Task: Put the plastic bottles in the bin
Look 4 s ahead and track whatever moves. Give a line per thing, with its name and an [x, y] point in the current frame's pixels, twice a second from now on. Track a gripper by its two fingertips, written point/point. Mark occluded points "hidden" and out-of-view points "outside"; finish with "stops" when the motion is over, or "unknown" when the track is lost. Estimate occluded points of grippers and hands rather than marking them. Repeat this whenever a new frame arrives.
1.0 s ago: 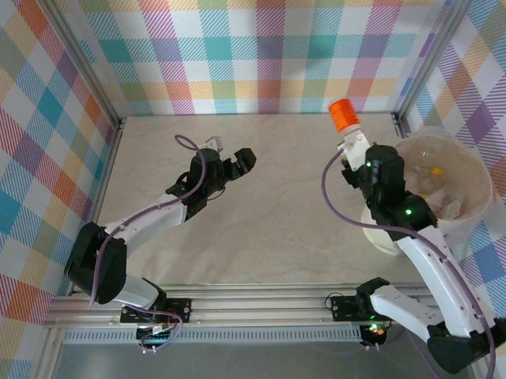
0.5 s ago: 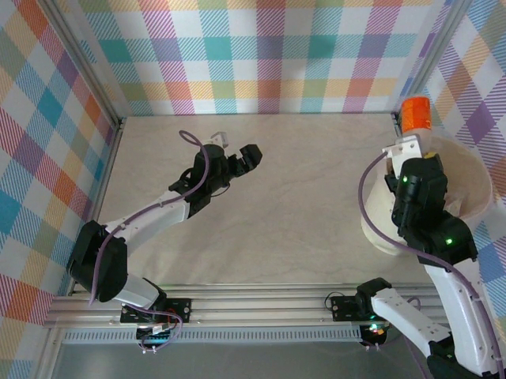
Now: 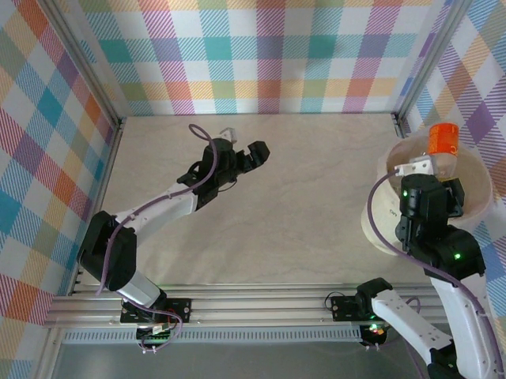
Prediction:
clear plastic bottle with orange label: [442, 156] [441, 159] [458, 169] [455, 172] [452, 177] [452, 175] [453, 175] [456, 175] [459, 175]
robot's left gripper: [245, 159]/[265, 148] [248, 160]/[269, 149] [248, 158]/[270, 148] [244, 157]/[267, 149] [205, 149]/[232, 139] [140, 188]/[169, 173] [137, 198]/[164, 187] [153, 194]/[180, 188] [154, 188]/[181, 183]
robot's right gripper: [433, 183]/[449, 180] [433, 185]/[449, 182] [444, 192]/[460, 190] [438, 187]/[477, 188] [359, 147]/[395, 146] [297, 171]/[320, 165] [313, 176]/[338, 173] [329, 179]/[354, 179] [331, 185]/[356, 184]

